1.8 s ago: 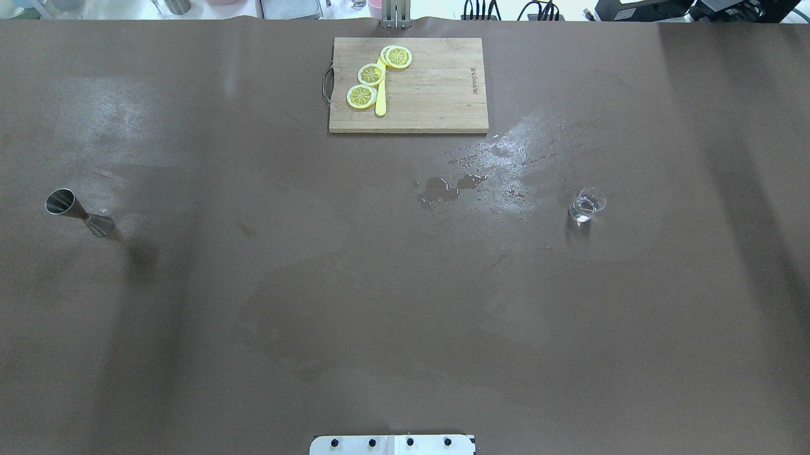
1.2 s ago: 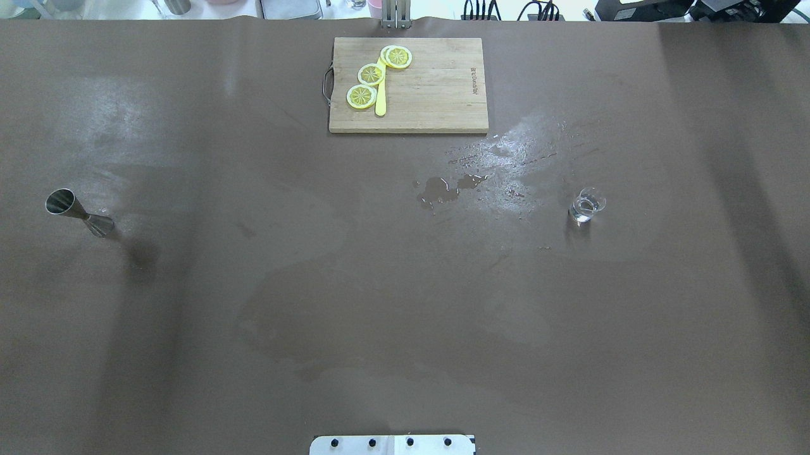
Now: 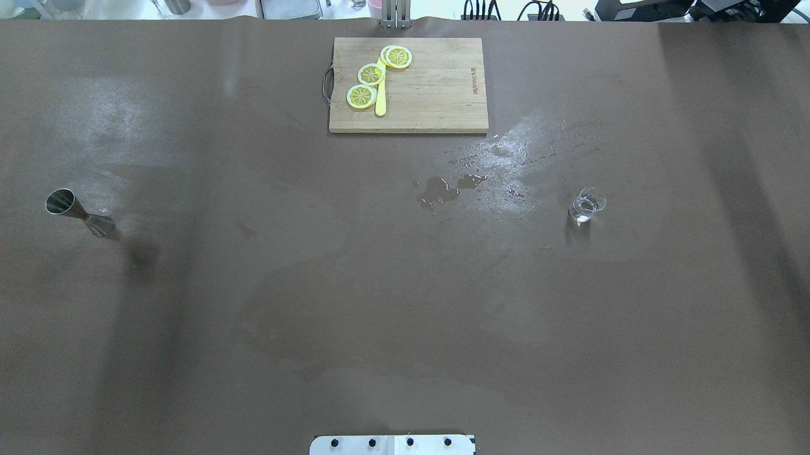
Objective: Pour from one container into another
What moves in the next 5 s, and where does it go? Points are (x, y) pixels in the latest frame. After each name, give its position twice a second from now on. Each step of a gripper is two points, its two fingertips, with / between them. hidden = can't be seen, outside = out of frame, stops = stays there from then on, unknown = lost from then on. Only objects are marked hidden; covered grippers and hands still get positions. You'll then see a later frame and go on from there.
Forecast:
robot's right gripper: outside outside outside outside outside outside (742, 86)/(778, 73) (698, 103)/(715, 78) (667, 141)/(675, 105) (641, 185)/(642, 147) (635, 222)/(631, 180)

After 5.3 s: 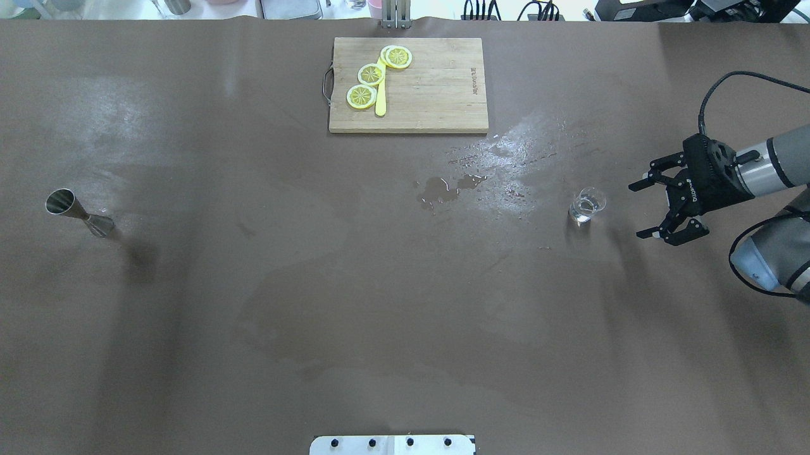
small clear glass cup: (587, 205) (587, 205) (587, 205) (587, 205) (587, 205) (587, 205) (588, 205) (590, 204) (599, 193) (619, 166) (637, 150)
robot's right gripper: (636, 233)/(629, 189) (632, 228)/(624, 186) (612, 219)/(604, 177) (604, 223)/(596, 181) (595, 227)/(587, 188) (590, 230)/(582, 191) (587, 230)/(579, 194) (586, 223)/(580, 197) (592, 209)/(589, 187) (611, 182)/(608, 159) (633, 158)/(630, 133)

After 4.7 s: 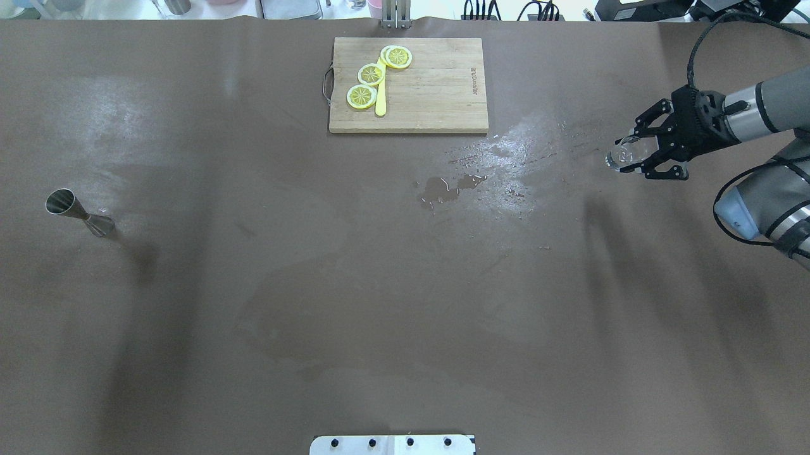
small clear glass cup: (628, 154) (643, 146) (658, 139) (651, 146) (647, 159) (656, 177) (668, 177) (677, 182) (675, 189) (671, 195) (672, 200)
robot's left gripper: outside outside outside outside/(12, 219) (1, 224)/(35, 231) (21, 230)/(55, 239) (24, 236)/(60, 245) (26, 243)/(67, 251) (37, 235)/(82, 239) (51, 249)/(100, 252) (52, 254)/(101, 255)
robot's right gripper: (620, 169)/(616, 146) (643, 155)/(639, 130) (651, 156)/(646, 130) (643, 162)/(638, 136) (638, 180)/(633, 153) (647, 196)/(642, 169) (658, 195)/(655, 169) (668, 201)/(665, 175) (665, 209)/(662, 184) (660, 214)/(657, 188) (668, 217)/(665, 191)

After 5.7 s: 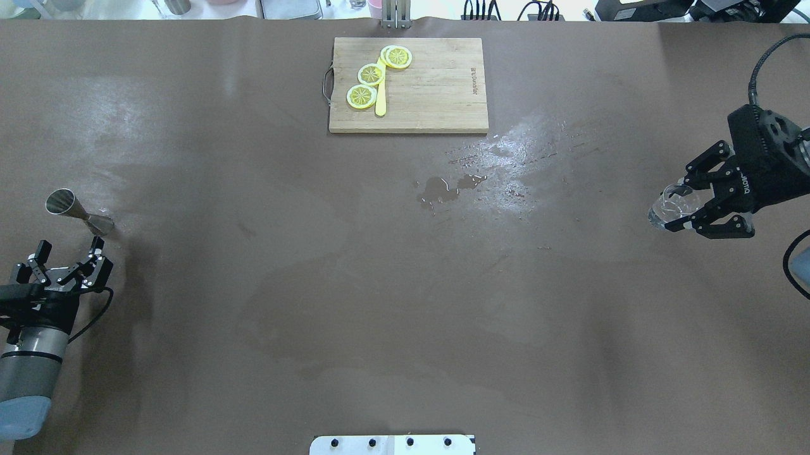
small clear glass cup: (675, 207) (675, 212) (687, 211) (682, 213) (675, 210) (668, 207) (665, 207) (669, 208) (665, 213) (660, 219) (631, 202)
steel double-cone jigger: (80, 212) (80, 212) (80, 212) (80, 212) (88, 204) (98, 194) (151, 168) (225, 152) (282, 129) (340, 107) (373, 102)
robot's left gripper: (50, 243)/(99, 239) (60, 224)/(109, 219) (57, 214)/(101, 209) (67, 209)/(100, 205) (85, 205)/(98, 203) (106, 191)/(118, 189) (153, 164)/(166, 165) (229, 150)/(242, 152) (309, 113)/(321, 116) (352, 94)/(364, 98) (375, 107)/(387, 112)
robot's right gripper: (665, 225)/(662, 199) (664, 231)/(660, 204) (678, 230)/(674, 203) (674, 231)/(671, 204) (669, 232)/(666, 205) (659, 226)/(656, 199) (654, 228)/(650, 200) (659, 226)/(655, 197) (659, 226)/(655, 195) (649, 241)/(643, 208) (623, 229)/(618, 197)

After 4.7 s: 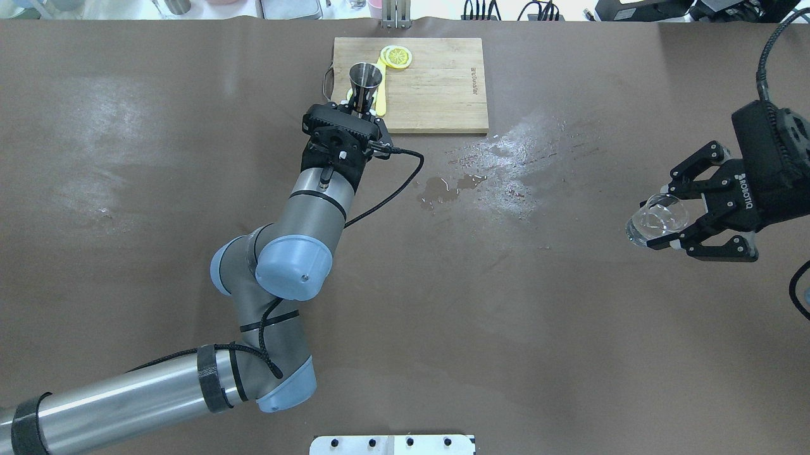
small clear glass cup: (658, 221) (612, 189) (568, 158) (537, 138) (509, 114) (490, 61) (454, 40) (431, 33) (431, 52) (435, 69) (439, 77)
steel double-cone jigger: (363, 97) (380, 106) (395, 114) (395, 117) (395, 119) (394, 120) (394, 120) (397, 123) (400, 131) stops
robot's left gripper: (358, 96)/(371, 100) (384, 109)/(396, 114) (388, 112)/(400, 117) (389, 116)/(400, 121) (388, 117)/(400, 122) (387, 119)/(399, 124) (388, 119)/(400, 124) (389, 121)/(401, 126) (394, 131)/(406, 136) stops
robot's right gripper: (646, 242)/(640, 209) (602, 218)/(597, 186) (560, 181)/(555, 151) (536, 159)/(529, 131) (504, 139)/(497, 112) (488, 86)/(482, 59) (449, 49)/(445, 24) (435, 55)/(430, 29) (438, 78)/(433, 53) (442, 94)/(436, 68) (447, 102)/(442, 75)

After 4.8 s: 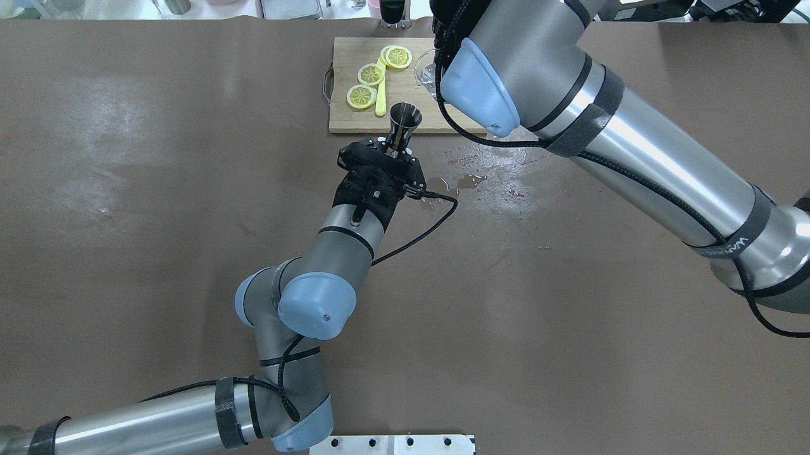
small clear glass cup: (435, 76) (447, 79) hidden hidden hidden hidden hidden hidden hidden (433, 104) (433, 104)
robot's right gripper: (445, 99)/(439, 73) (455, 101)/(449, 74) (455, 103)/(450, 76) (447, 110)/(442, 83) (441, 109)/(435, 81) (440, 105)/(434, 78) (437, 106)/(431, 79) (435, 111)/(428, 84) (439, 109)/(431, 82) (437, 117)/(429, 91) (438, 118)/(428, 92)

